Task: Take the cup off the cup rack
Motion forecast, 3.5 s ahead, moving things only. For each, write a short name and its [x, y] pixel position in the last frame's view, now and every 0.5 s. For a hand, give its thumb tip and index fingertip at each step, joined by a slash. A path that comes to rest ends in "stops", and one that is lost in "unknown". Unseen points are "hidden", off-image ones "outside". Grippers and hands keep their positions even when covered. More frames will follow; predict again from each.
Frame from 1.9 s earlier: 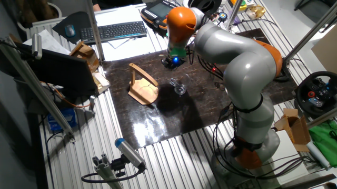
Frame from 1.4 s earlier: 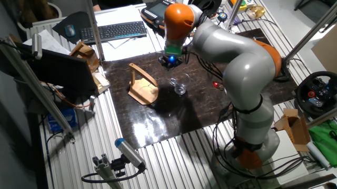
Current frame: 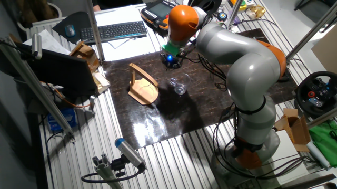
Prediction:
human hand: outside outside outside [113, 7]/[114, 10] [118, 9]/[119, 13] [121, 11]/[122, 16] [126, 16]/[126, 20] [130, 21]/[129, 24]

